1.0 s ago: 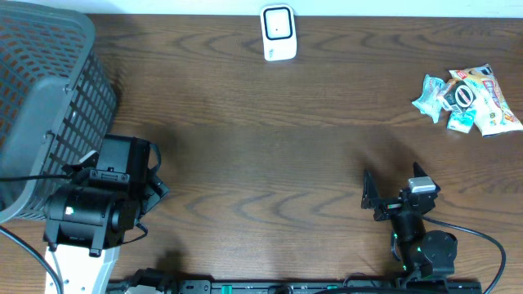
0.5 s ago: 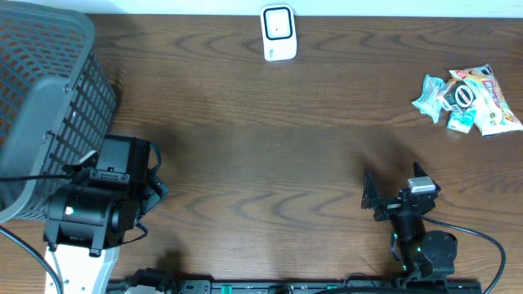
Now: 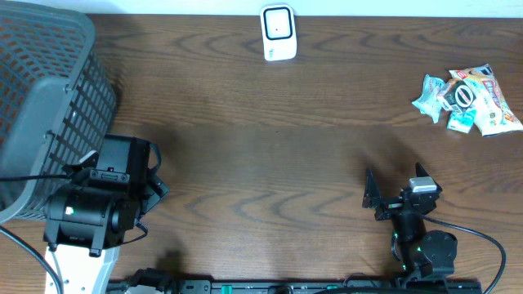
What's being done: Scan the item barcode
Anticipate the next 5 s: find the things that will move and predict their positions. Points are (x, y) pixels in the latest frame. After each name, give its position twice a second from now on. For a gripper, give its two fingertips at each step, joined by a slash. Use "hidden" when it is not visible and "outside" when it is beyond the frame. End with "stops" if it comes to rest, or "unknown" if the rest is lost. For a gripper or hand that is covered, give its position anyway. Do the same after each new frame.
robot's left gripper: (104, 221)/(144, 187) (104, 221)/(144, 187) (104, 221)/(144, 187) (104, 221)/(144, 187) (105, 218)/(145, 184) (142, 172)/(185, 160) (148, 188)/(191, 187) (153, 174)/(197, 180) (160, 167)/(202, 177) (161, 164)/(203, 174) (152, 165)/(195, 171)

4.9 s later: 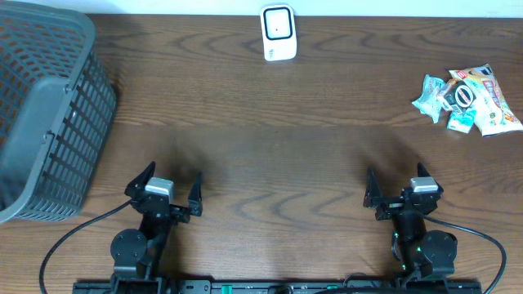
robot's left gripper: (155, 164)/(197, 172) (146, 166)/(189, 169) (146, 166)/(188, 169) (140, 167)/(183, 168) stops

